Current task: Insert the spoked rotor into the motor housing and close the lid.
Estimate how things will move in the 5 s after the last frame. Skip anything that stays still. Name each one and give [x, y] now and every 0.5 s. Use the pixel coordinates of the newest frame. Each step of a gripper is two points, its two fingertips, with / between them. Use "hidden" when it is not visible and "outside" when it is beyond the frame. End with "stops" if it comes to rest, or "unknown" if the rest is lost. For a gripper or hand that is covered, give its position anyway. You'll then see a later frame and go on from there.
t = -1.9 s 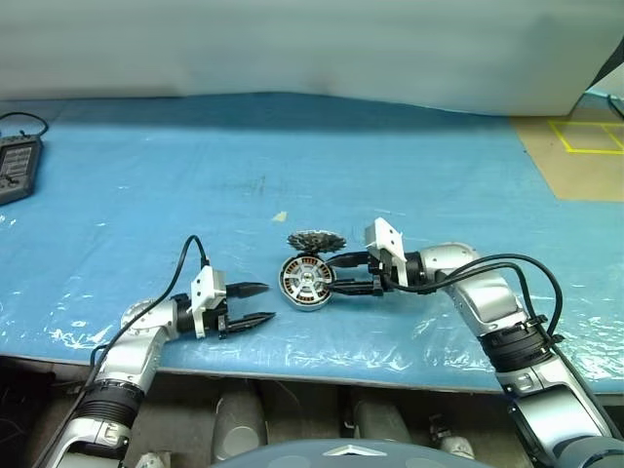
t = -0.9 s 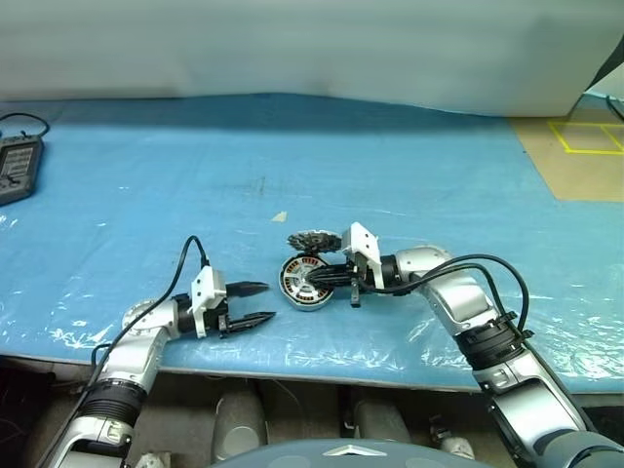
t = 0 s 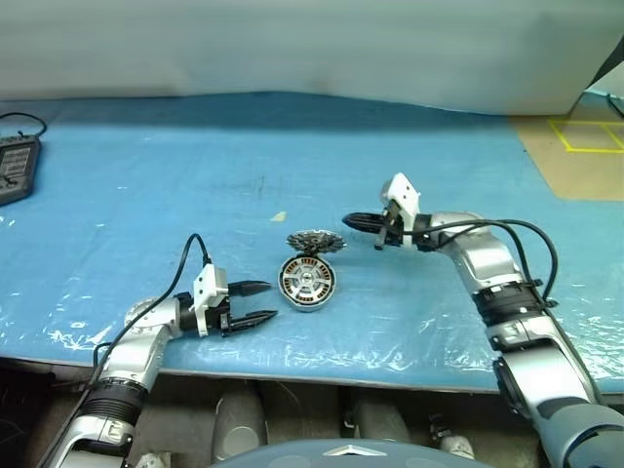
round silver motor housing: [307, 283] [307, 283] [307, 283] [307, 283] [308, 282] [308, 280] [306, 279] [305, 271] stops
round silver motor lid: [316, 242] [312, 265] [310, 278] [311, 277] [311, 277] [310, 276] [308, 275] [305, 268] stops
left gripper: [272, 285]/[278, 312] [267, 282]/[274, 310] [264, 281]/[272, 308] [265, 280]/[272, 308] [265, 281]/[273, 308] [264, 281]/[272, 309] [264, 280]/[272, 307] [264, 280]/[272, 307] [264, 280]/[272, 307] [271, 261]/[277, 276] [275, 263]/[278, 267]
right gripper: [344, 216]/[342, 220] [318, 254]/[316, 258] [303, 270]/[302, 274] [308, 254]/[303, 273] [310, 248]/[300, 287] [307, 252]/[300, 288] [304, 253]/[298, 286] [301, 247]/[295, 280] stops

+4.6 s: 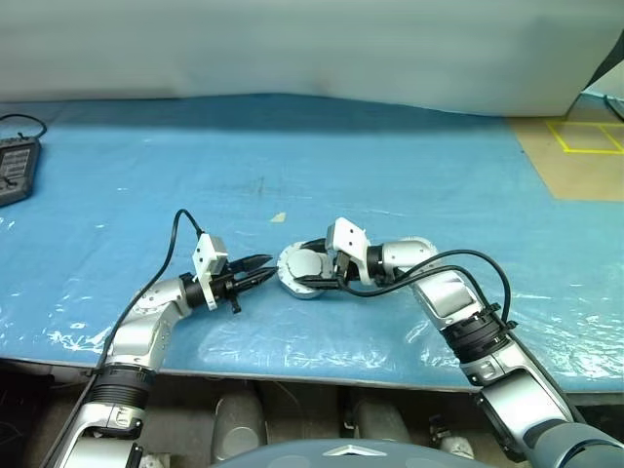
round silver motor housing: [305, 270] [306, 270] [307, 270] [308, 270] [308, 270] [308, 270] [306, 268] [308, 268] [308, 268] [308, 267] [317, 250]
round silver motor lid: [305, 267] [306, 267] [307, 267] [308, 267] [308, 267] [308, 267] [305, 265] [307, 265] [308, 265] [308, 265] [316, 247]
left gripper: [273, 256]/[279, 268] [275, 264]/[278, 267] [278, 263]/[281, 266] [281, 262]/[284, 264] [285, 264]/[288, 267] [288, 267]/[291, 270] [285, 267]/[288, 270] [289, 267]/[292, 270] [290, 268]/[293, 271] [290, 268]/[293, 271] [283, 253]/[289, 260]
right gripper: [300, 246]/[294, 280] [302, 246]/[296, 280] [303, 246]/[297, 280] [303, 247]/[297, 280] [318, 246]/[309, 276] [343, 244]/[329, 270] [336, 259]/[330, 267] [326, 262]/[328, 267] [322, 258]/[325, 267] [322, 256]/[325, 266] [333, 238]/[335, 249]

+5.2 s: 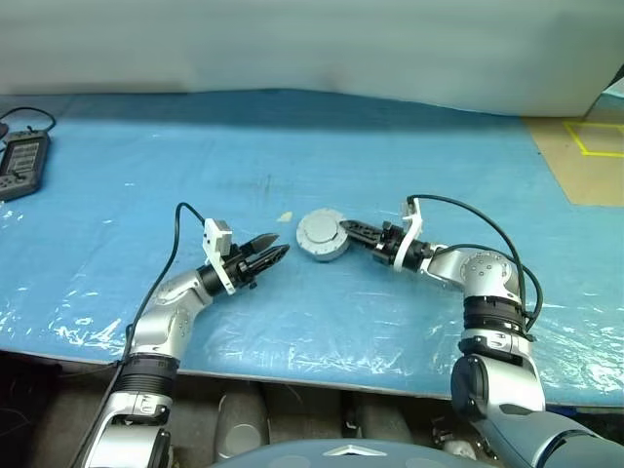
round silver motor housing: [324, 235] [319, 211] [314, 186] [303, 193] [298, 198] [293, 197] [253, 201] [198, 204] [183, 205] [187, 204] [182, 205]
round silver motor lid: [322, 231] [317, 207] [313, 183] [303, 190] [298, 197] [293, 196] [253, 200] [198, 203] [183, 202] [186, 200] [181, 201]
left gripper: [279, 235]/[290, 246] [285, 214]/[290, 228] [291, 193]/[291, 210] [301, 189]/[299, 206] [307, 190]/[304, 203] [302, 192]/[299, 203] [261, 193]/[261, 205] [204, 192]/[207, 205] [181, 188]/[184, 204] [141, 179]/[171, 164] [253, 180]/[283, 204]
right gripper: [339, 223]/[342, 235] [337, 198]/[340, 212] [335, 174]/[337, 189] [325, 179]/[327, 193] [320, 184]/[323, 198] [328, 169]/[332, 184] [334, 176]/[340, 187] [332, 207]/[338, 214] [332, 206]/[338, 214] [344, 196]/[357, 193] [384, 201]/[362, 215]

